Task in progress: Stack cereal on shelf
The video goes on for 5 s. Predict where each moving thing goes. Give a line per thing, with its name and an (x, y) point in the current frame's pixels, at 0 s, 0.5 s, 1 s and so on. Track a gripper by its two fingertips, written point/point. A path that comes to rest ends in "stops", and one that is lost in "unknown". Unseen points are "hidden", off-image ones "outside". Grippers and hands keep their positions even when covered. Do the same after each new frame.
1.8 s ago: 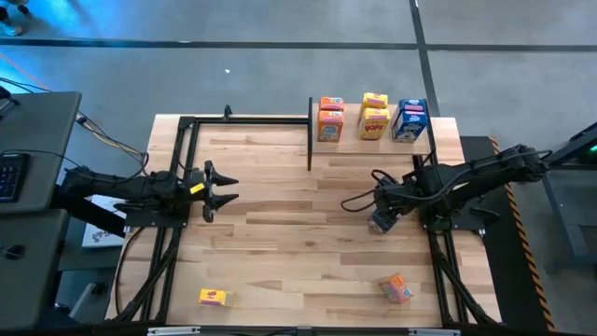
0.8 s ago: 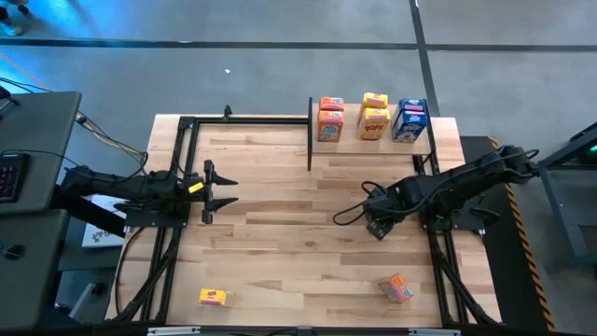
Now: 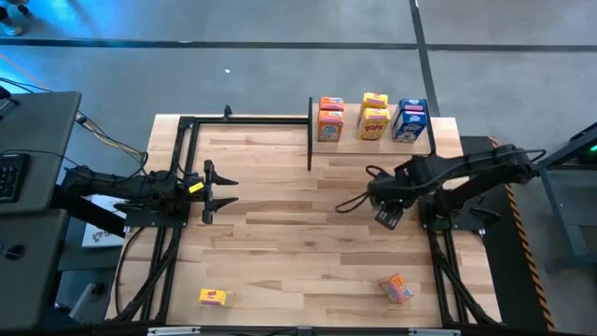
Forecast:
blue cereal box: (385, 208) (382, 182) (384, 167) (386, 154) (391, 144) (393, 139) stops
robot's right gripper: (389, 210)/(395, 202) (388, 188)/(393, 179) (392, 168)/(395, 159) (393, 157)/(397, 149) (397, 148)/(401, 139) (400, 145)/(404, 135) (399, 144)/(402, 135) (395, 145)/(399, 136) (396, 143)/(402, 130) (397, 140)/(404, 126) (397, 135)/(403, 120)

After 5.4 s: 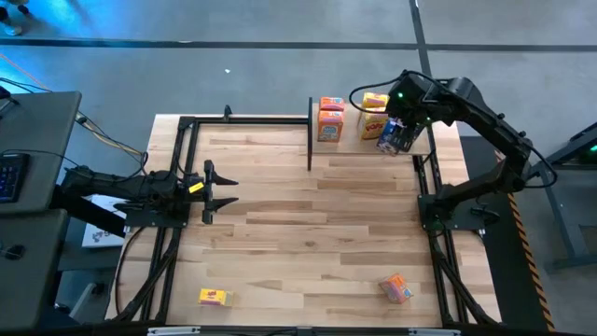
robot's right gripper: (396, 130)/(403, 116) (379, 140)/(387, 127) (359, 145)/(372, 136) (355, 146)/(370, 143) (355, 150)/(370, 150) (359, 147)/(374, 148) (367, 149)/(382, 150) (376, 152)/(391, 153) (381, 153)/(397, 155) (384, 149)/(399, 151) (385, 148)/(401, 150)

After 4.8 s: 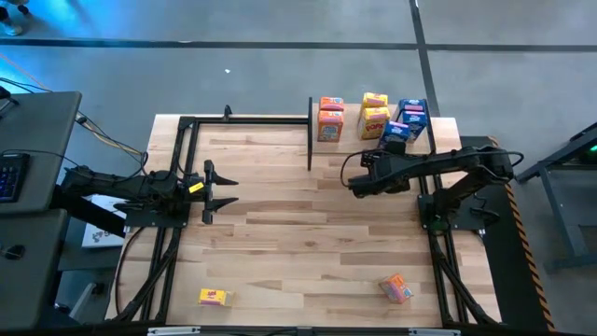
robot's right gripper: (385, 148)/(400, 150) (378, 151)/(393, 153) (357, 148)/(372, 148) (362, 137)/(376, 127) (370, 137)/(379, 124) (378, 128)/(386, 113) (396, 137)/(405, 121) (399, 140)/(405, 123) (394, 139)/(399, 120) stops

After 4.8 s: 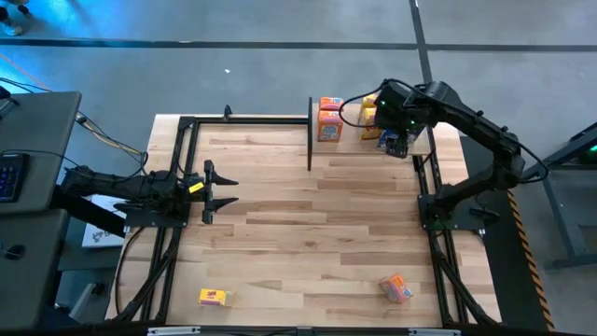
blue cereal box: (394, 137) (394, 137) (394, 136) (395, 136) (399, 136) (403, 136) stops
robot's right gripper: (390, 143)/(396, 123) (393, 140)/(397, 125) (394, 138)/(397, 127) (399, 138)/(402, 126) (409, 146)/(412, 134) (413, 143)/(414, 130) (415, 141)/(417, 129) (414, 142)/(415, 130) (413, 140)/(415, 128) stops

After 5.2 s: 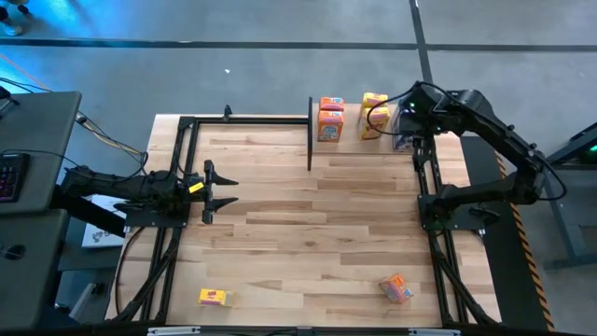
robot's left gripper: (239, 185)/(239, 198) (239, 185)/(239, 198) (239, 185)/(239, 199) (239, 185)/(239, 199) (239, 184)/(239, 198) (238, 182)/(238, 196) (233, 176)/(233, 190) (218, 168)/(216, 184) (223, 165)/(220, 181) (234, 182)/(230, 196) (230, 212)/(225, 225)
robot's right gripper: (415, 139)/(417, 122) (416, 129)/(420, 111) (408, 127)/(416, 110) (405, 135)/(413, 119) (399, 141)/(407, 125) (391, 138)/(399, 122) stops

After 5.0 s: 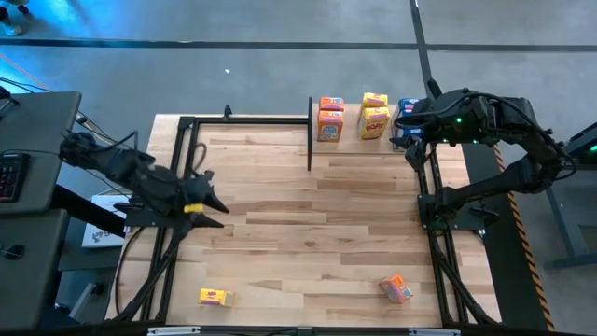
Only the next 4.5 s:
robot's left gripper: (230, 212)/(225, 225) (221, 240)/(218, 253) (221, 254)/(220, 267) (220, 260)/(219, 273) (220, 266)/(218, 280) (218, 267)/(216, 284) (214, 286)/(211, 304) (211, 288)/(209, 306) (213, 288)/(212, 306) (216, 287)/(214, 304)

